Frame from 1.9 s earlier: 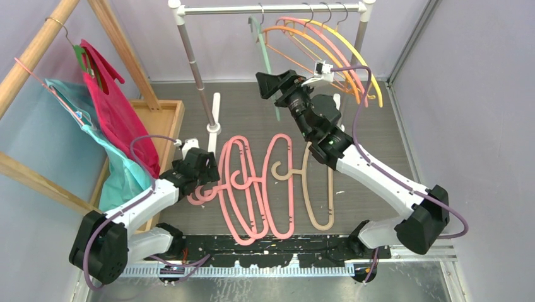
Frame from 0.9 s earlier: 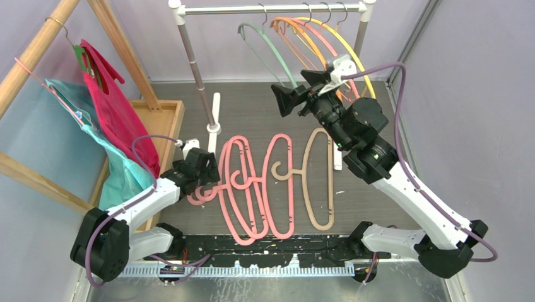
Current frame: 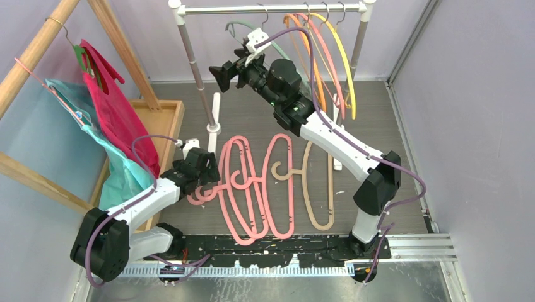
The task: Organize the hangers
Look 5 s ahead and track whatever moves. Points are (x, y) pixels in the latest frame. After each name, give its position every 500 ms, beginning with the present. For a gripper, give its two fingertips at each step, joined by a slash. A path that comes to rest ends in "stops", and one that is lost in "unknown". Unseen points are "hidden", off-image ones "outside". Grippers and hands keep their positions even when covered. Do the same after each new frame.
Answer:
green hanger: (267, 52) (267, 52) (291, 54) (336, 53) (354, 52) (346, 54) stops
orange hanger: (308, 57) (306, 57) (313, 56) (344, 52) (358, 53) (351, 54) stops
salmon hanger with metal hook: (326, 58) (321, 58) (325, 57) (351, 52) (363, 53) (355, 54) stops
yellow hanger: (338, 58) (334, 58) (336, 57) (359, 51) (368, 52) (360, 54) stops
robot's right gripper: (210, 68)/(233, 52) (211, 48)/(238, 34) (237, 34)/(268, 27) (296, 29)/(327, 30) (314, 29)/(346, 32) (303, 48)/(334, 41) (292, 82)/(318, 70) (274, 160)/(294, 151) (294, 186)/(313, 181) (298, 198)/(312, 195) (305, 194)/(310, 194)

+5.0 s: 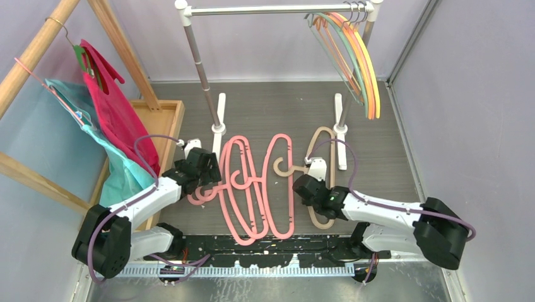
beige hanger: (316, 176) (275, 139) (234, 81) (218, 49) (216, 44) (214, 49) (213, 56) (212, 55) (214, 56) (204, 58) (209, 58)
pink plastic hanger: (273, 184) (273, 184) (273, 184) (273, 184) (273, 184) (273, 184) (273, 184) (273, 184) (275, 184) (274, 178) (266, 138)
robot's left gripper: (193, 179)/(216, 174) (193, 179)/(216, 174) (193, 179)/(216, 173) (193, 179)/(216, 174) (193, 180)/(216, 174) (193, 180)/(216, 174) (193, 180)/(216, 174) (193, 180)/(216, 175) (193, 181)/(216, 176) (193, 180)/(216, 175) (201, 169)/(224, 165)
robot's right gripper: (305, 193)/(310, 193) (267, 161)/(271, 161) (213, 112)/(216, 111) (218, 65)/(221, 65) (207, 67)/(210, 68) (208, 73)/(219, 80) (232, 104)/(246, 103) (257, 168)/(276, 162) (265, 203)/(278, 197) (270, 199)/(274, 198) (264, 159)/(268, 158)

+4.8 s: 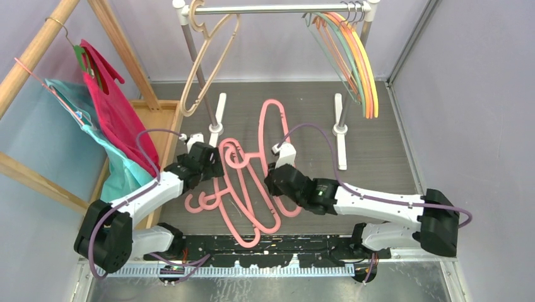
pink plastic hanger: (271, 158) (256, 95) (246, 51) (241, 42) (234, 42) (231, 48) (233, 54) (235, 57) (235, 57) (230, 57) (226, 58)
pink plastic hanger: (243, 188) (243, 188) (243, 188) (243, 188) (243, 188) (243, 188) (243, 188) (243, 188) (243, 188) (244, 184) (261, 177)
robot's left gripper: (196, 174)/(219, 169) (205, 171)/(229, 171) (203, 164)/(228, 164) (198, 159)/(223, 159) (195, 160)/(220, 160) (195, 159)/(220, 160) (195, 163)/(220, 162) (185, 166)/(209, 160) (180, 168)/(204, 159) stops
robot's right gripper: (267, 179)/(271, 178) (251, 114)/(255, 114) (241, 70)/(243, 71) (232, 59)/(234, 60) (227, 64)/(231, 66) (232, 83)/(243, 85) (255, 135)/(271, 132) (245, 201)/(258, 190) (245, 221)/(254, 211) (250, 215)/(254, 212) (266, 198)/(271, 195)

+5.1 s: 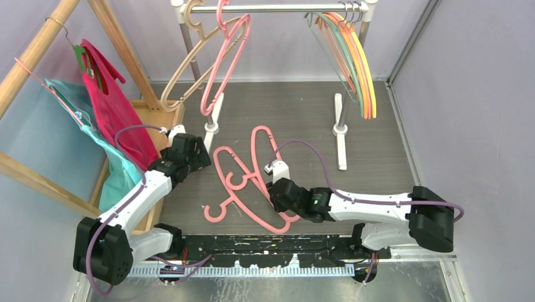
pink plastic hanger: (226, 58) (227, 56) (226, 57) (225, 57) (225, 57) (224, 57) (222, 57) (222, 57) (219, 57) (210, 60) (210, 59)
pink plastic hanger: (268, 174) (269, 174) (272, 172) (269, 141) (265, 92) (260, 50) (254, 42) (249, 41) (235, 44) (220, 49) (215, 58)
robot's right gripper: (271, 199)/(276, 196) (271, 204)/(281, 198) (274, 201)/(276, 199) (273, 182)/(277, 180) (274, 133)/(277, 133) (254, 95)/(256, 95) (248, 80)/(250, 81) (241, 76)/(243, 77) (224, 77)/(226, 78) (211, 84)/(215, 84) (233, 113)/(247, 112)

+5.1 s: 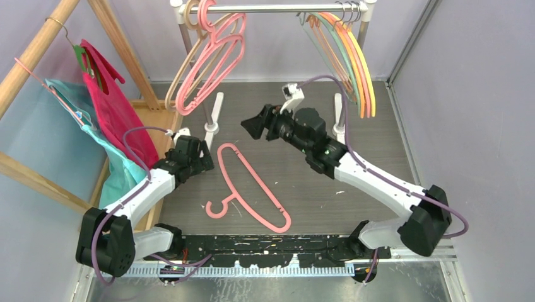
pink plastic hanger: (247, 189) (247, 189) (247, 189) (254, 181) (269, 155) (265, 114) (256, 79) (257, 57) (258, 43) (250, 50) (234, 61)
robot's right gripper: (241, 123)/(256, 121) (251, 214)/(262, 202) (251, 220)/(260, 210) (256, 213)/(259, 210) (270, 178)/(273, 176) (261, 153)/(263, 152) (253, 104)/(255, 103) (249, 74)/(251, 74) (249, 68)/(251, 68) (248, 69)/(258, 75) (265, 109)/(283, 109)

